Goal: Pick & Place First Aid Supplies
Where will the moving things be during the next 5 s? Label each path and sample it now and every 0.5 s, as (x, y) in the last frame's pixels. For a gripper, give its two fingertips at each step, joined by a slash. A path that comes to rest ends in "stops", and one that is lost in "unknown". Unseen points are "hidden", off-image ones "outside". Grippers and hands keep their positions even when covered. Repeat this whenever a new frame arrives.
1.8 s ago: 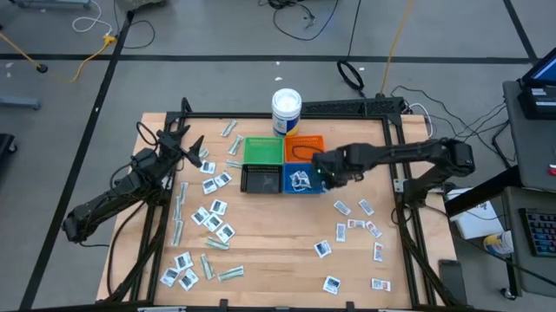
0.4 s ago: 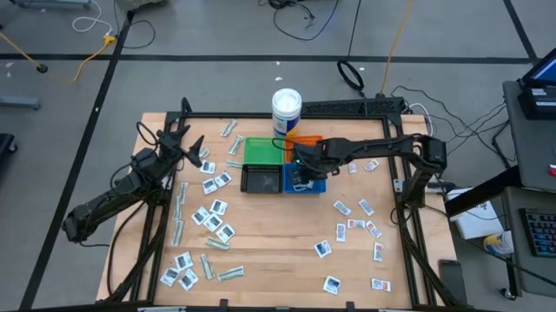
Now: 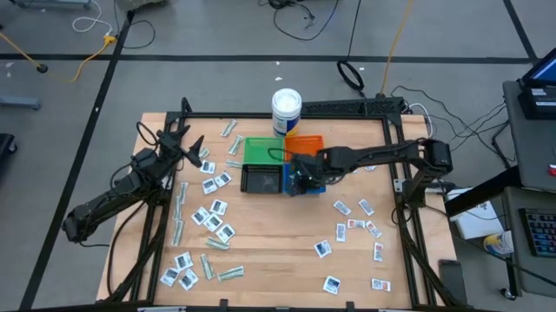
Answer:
robot's right gripper: (295, 188)/(302, 186) (301, 222)/(307, 218) (316, 248)/(322, 243) (318, 252)/(323, 246) (319, 253)/(322, 250) (320, 247)/(320, 247) (325, 220)/(325, 220) (326, 195)/(326, 195) (327, 173)/(327, 173) (306, 169)/(306, 169) (295, 175)/(295, 175)

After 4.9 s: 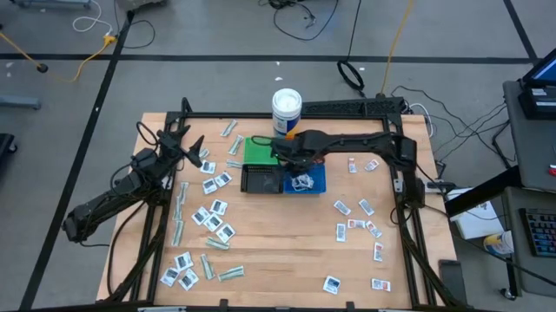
robot's right gripper: (294, 173)/(294, 173) (297, 176)/(303, 173) (305, 175)/(313, 169) (304, 200)/(311, 193) (320, 245)/(325, 236) (330, 284)/(336, 275) (324, 282)/(330, 273) (326, 291)/(332, 282) (327, 286)/(328, 284) (325, 270)/(325, 270) (328, 251)/(328, 250)

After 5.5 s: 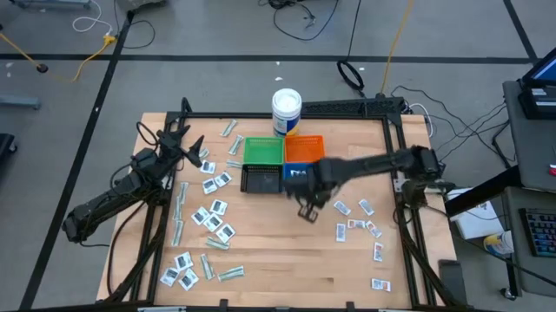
robot's right gripper: (317, 199)/(317, 199) (317, 163)/(317, 163) (301, 173)/(301, 173) (301, 174)/(306, 170) (299, 167)/(309, 163) (314, 156)/(325, 153) (346, 155)/(357, 154) (347, 159)/(358, 157) (345, 165)/(355, 163) (348, 167)/(349, 167) (354, 167)/(354, 167)

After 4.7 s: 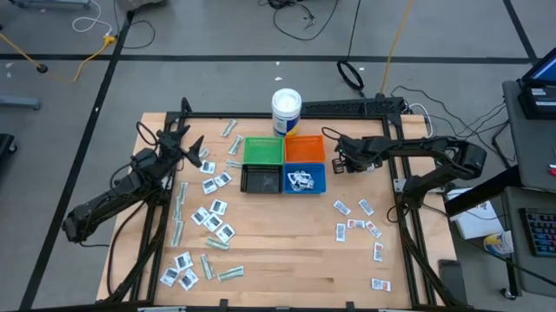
robot's right gripper: (349, 167)/(349, 167) (358, 166)/(358, 166) (356, 158)/(356, 158) (328, 145)/(328, 145) (308, 147)/(308, 147) (304, 150)/(304, 148) (304, 153)/(306, 142) (309, 145)/(315, 136) (318, 141)/(329, 140) (350, 153)/(361, 154) (365, 160)/(376, 162)

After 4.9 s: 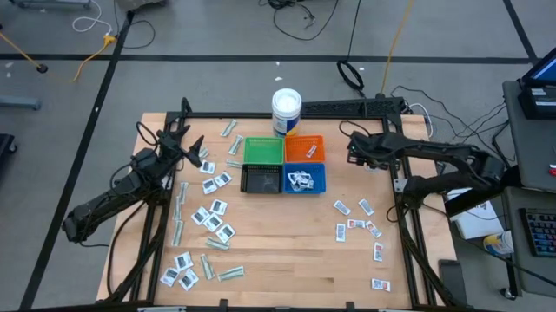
small red and white sachet: (371, 165) hidden hidden hidden hidden hidden hidden hidden hidden (299, 157) (299, 157)
robot's right gripper: (364, 159)/(375, 161) (363, 162)/(374, 164) (366, 165)/(368, 165) (367, 161)/(367, 161) (367, 155)/(367, 155) (340, 143)/(340, 143) (309, 145)/(309, 145) (297, 150)/(297, 149) (298, 152)/(298, 150) (305, 154)/(307, 147) (327, 162)/(332, 157)

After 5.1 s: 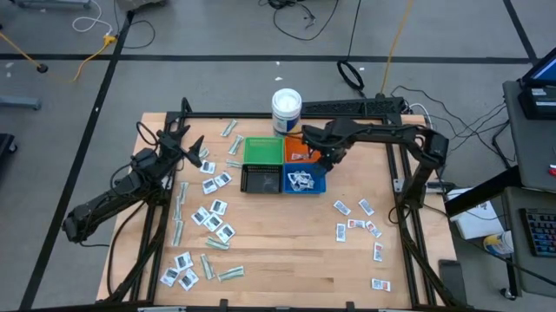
robot's right gripper: (328, 164)/(333, 160) (339, 178)/(344, 174) (356, 200)/(361, 196) (367, 207)/(372, 203) (368, 209)/(370, 208) (367, 204)/(367, 204) (370, 186)/(370, 186) (344, 163)/(344, 163) (316, 145)/(316, 145) (304, 144)/(304, 144) (302, 147)/(302, 144)

